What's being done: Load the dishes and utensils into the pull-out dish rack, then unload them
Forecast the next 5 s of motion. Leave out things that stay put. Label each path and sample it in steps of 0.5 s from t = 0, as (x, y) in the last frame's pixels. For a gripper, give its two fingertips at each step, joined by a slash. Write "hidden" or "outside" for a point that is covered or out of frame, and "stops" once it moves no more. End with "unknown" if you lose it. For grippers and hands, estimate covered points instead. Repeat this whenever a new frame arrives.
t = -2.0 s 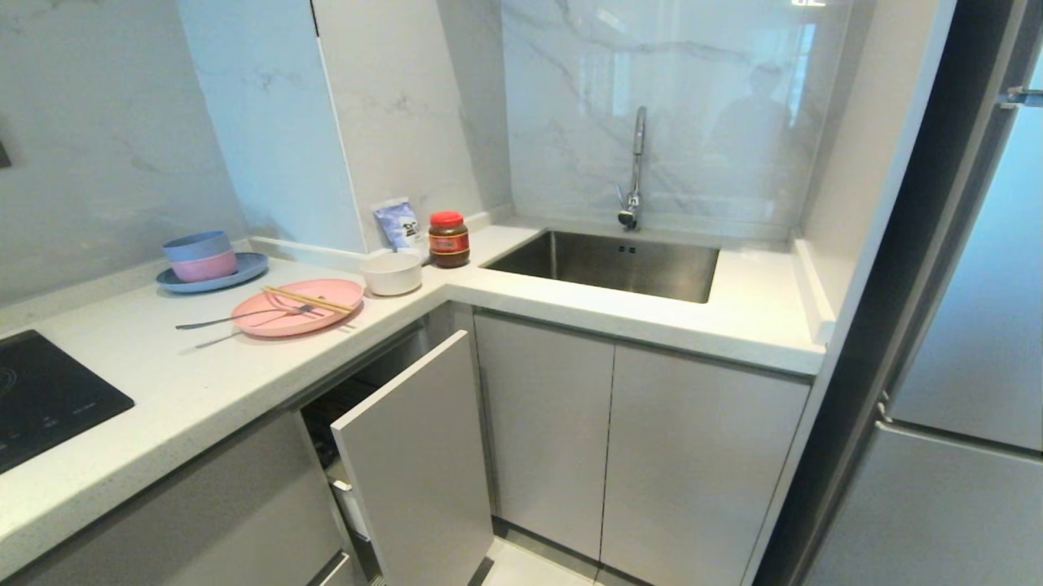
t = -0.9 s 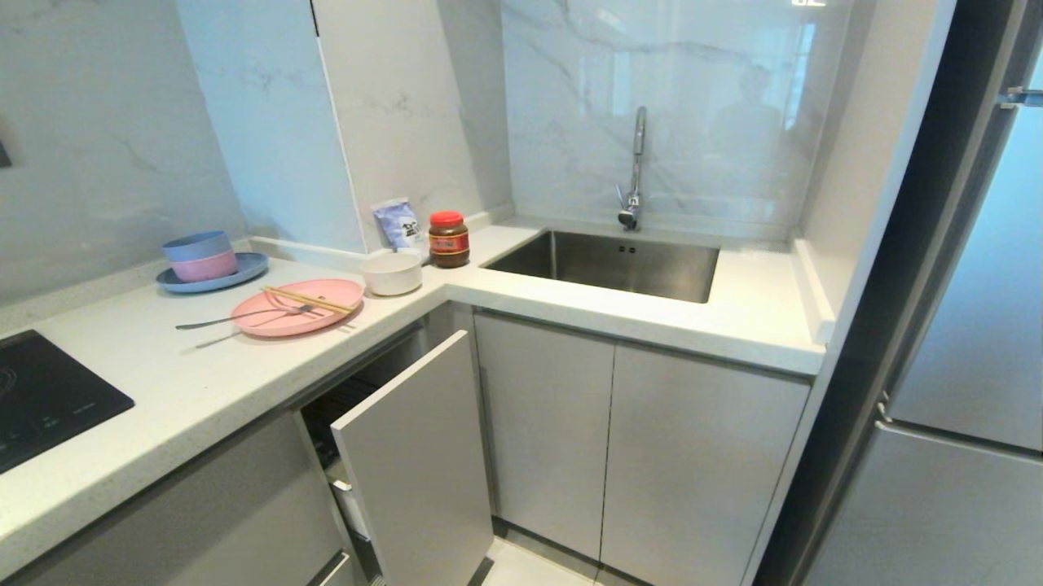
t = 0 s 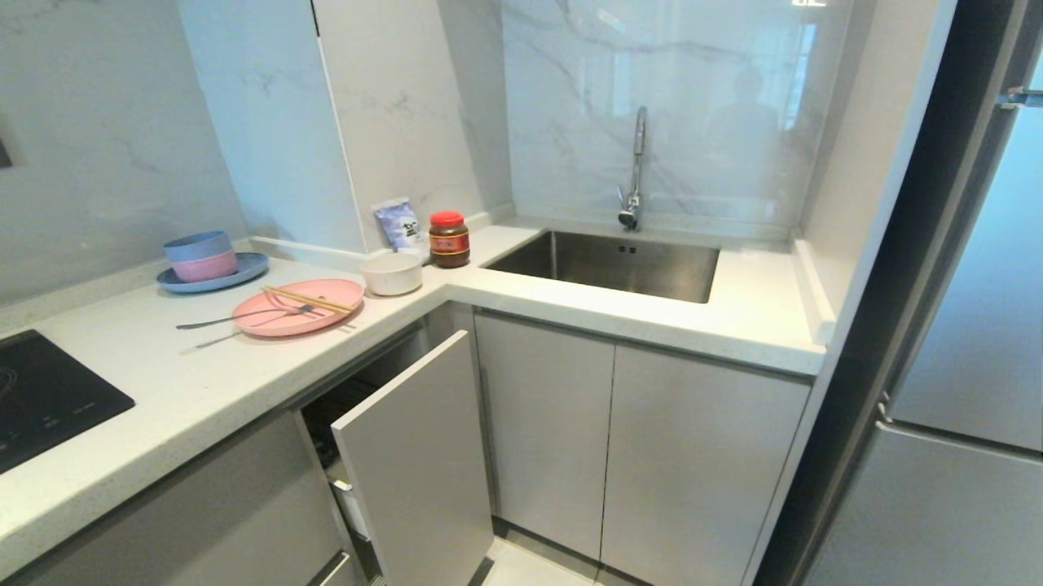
robot's left gripper: outside outside outside (226, 262)/(227, 262) (324, 321)/(326, 321) (367, 349)/(368, 349) (393, 377)/(394, 377) (382, 377)/(384, 377) (375, 377)/(376, 377) (377, 385)/(378, 385) (384, 395)/(385, 395)

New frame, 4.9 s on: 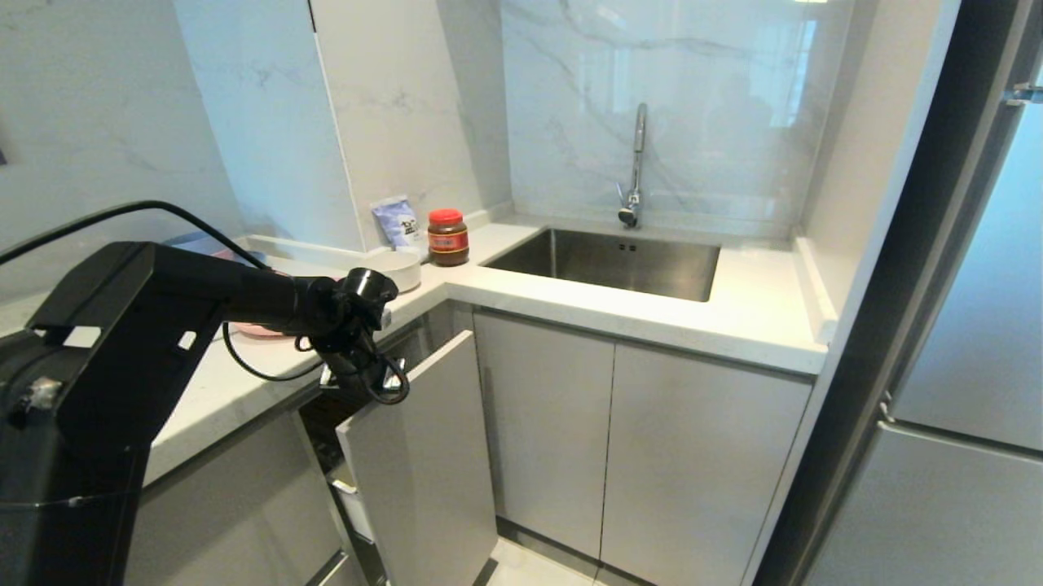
pull-out dish rack drawer: (406, 466) (419, 470) (433, 474) (444, 477) (448, 478) (457, 482) (467, 485) (473, 487) stops
robot's left gripper: (382, 395)/(383, 395) (403, 398)/(404, 398) (427, 407)/(428, 407) (453, 420)/(454, 420) (469, 431)/(470, 431) (489, 443)/(490, 443) (513, 454)/(514, 453) (530, 464)/(531, 464) (544, 480)/(545, 479) (540, 478)/(541, 478) (464, 413)/(465, 413)

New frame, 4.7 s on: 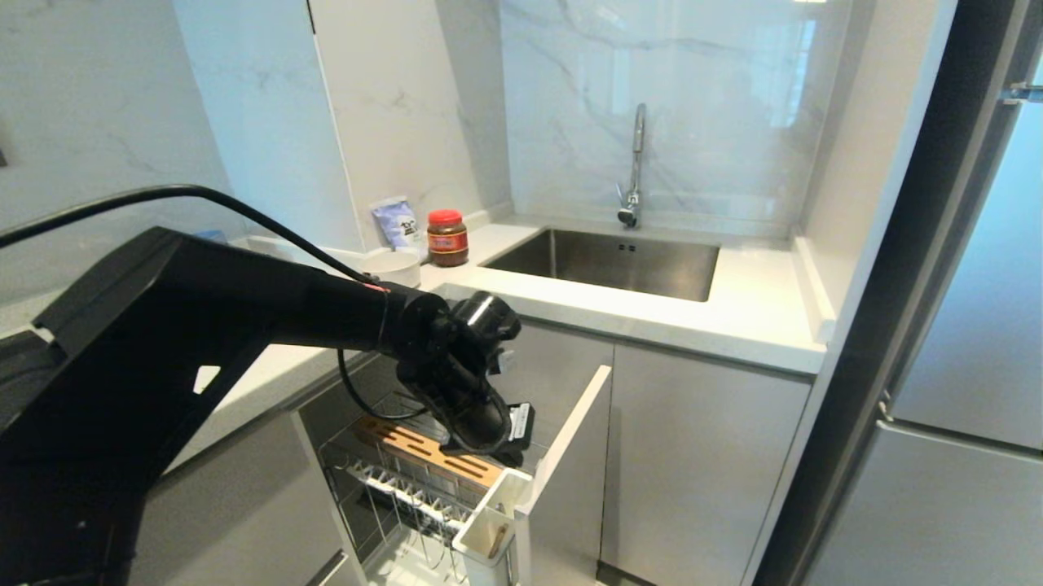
pull-out dish rack drawer: (477, 488) (477, 488) (477, 488) (477, 488) (477, 488) (477, 488) (477, 488) (476, 486) (472, 477) (468, 463) (461, 451)
pair of wooden chopsticks: hidden hidden (306, 300) (306, 300) (306, 300) (306, 300) (306, 300) (301, 294) (281, 275) (246, 252) (203, 228)
robot's left gripper: (519, 462)/(520, 462) (443, 382)/(444, 382) (347, 262)/(348, 262) outside outside outside outside stops

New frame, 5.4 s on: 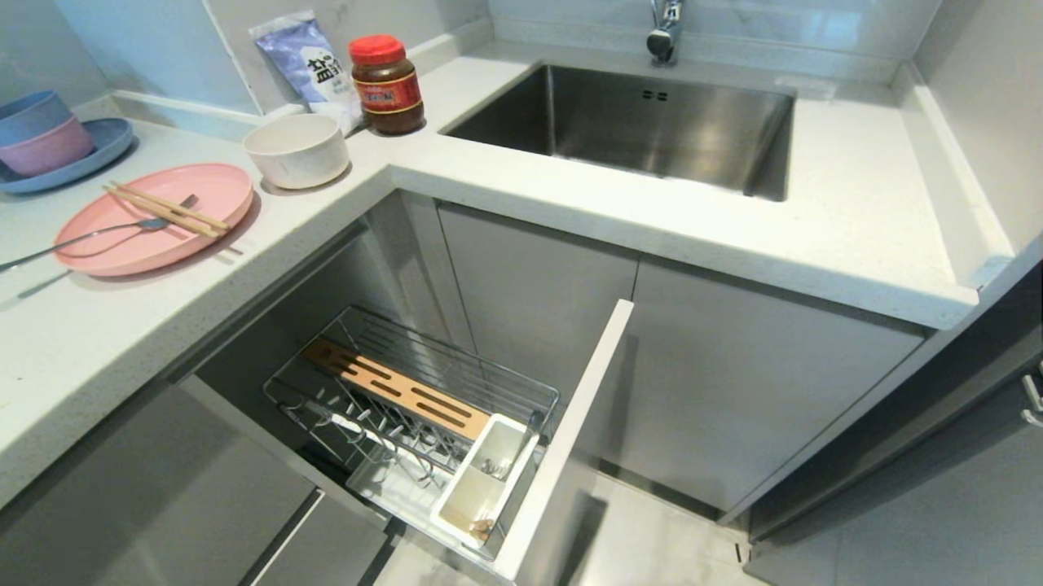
robot's left gripper: outside outside outside outside outside outside (130, 125)/(131, 123) (138, 170)/(140, 169) (142, 191)/(144, 190) (127, 204)/(155, 190) (97, 220)/(176, 182)

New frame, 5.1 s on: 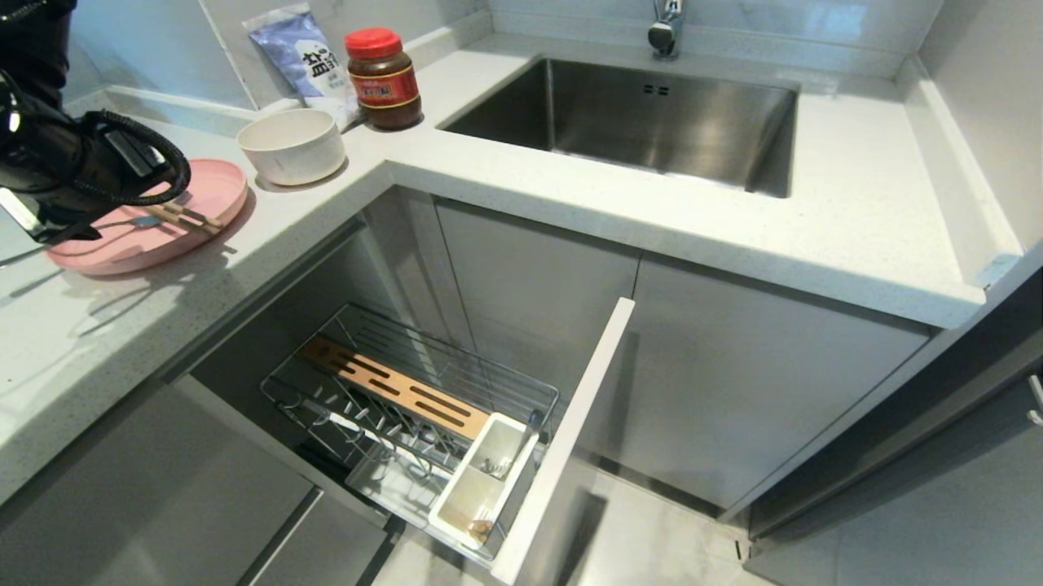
pair of wooden chopsticks: (160, 205) (160, 205) (160, 205) (160, 205) (160, 205) (160, 205) (157, 208) (153, 211) (110, 182) (69, 153) (108, 151)
robot's left gripper: (97, 225)/(182, 183) (109, 237)/(205, 191) (108, 238)/(208, 190) (111, 241)/(212, 192) (118, 245)/(218, 197) (118, 245)/(219, 198) (141, 234)/(198, 207) (165, 221)/(172, 218) (150, 210)/(158, 206) (75, 144)/(84, 139) (83, 56)/(91, 47)

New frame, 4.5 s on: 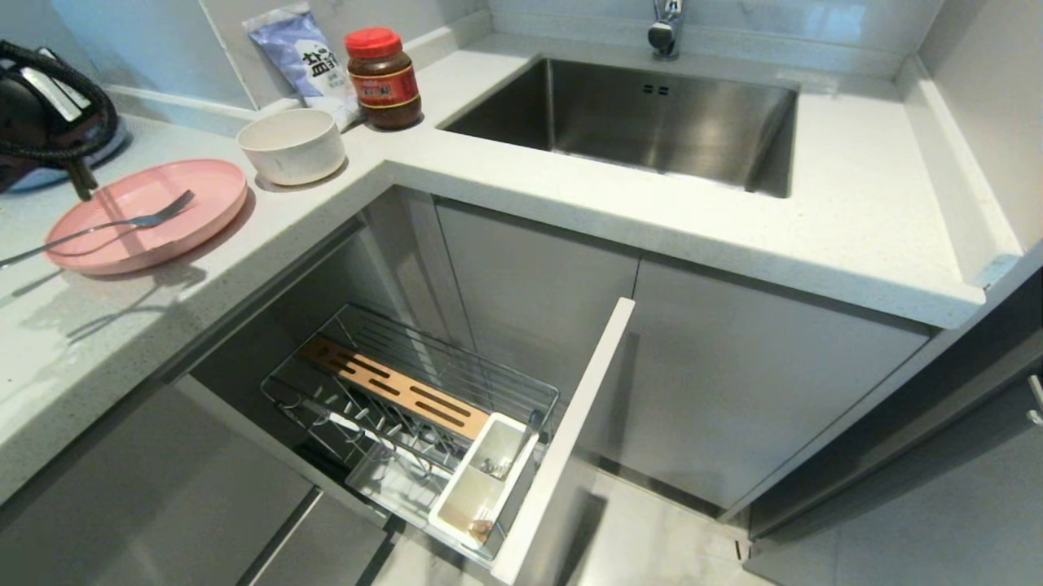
pair of wooden chopsticks: (67, 153) (105, 151) (146, 185) (195, 420) (231, 519) (287, 561) (336, 560) (381, 557) (410, 548) (418, 543) (423, 538)
robot's left gripper: (80, 150)/(89, 145) (78, 60)/(85, 52) (204, 172)/(210, 161) (244, 420)/(254, 415) (195, 566)/(205, 569) outside outside (374, 571)/(381, 575) (399, 566)/(405, 570) (405, 555)/(411, 558) (426, 549)/(432, 551)

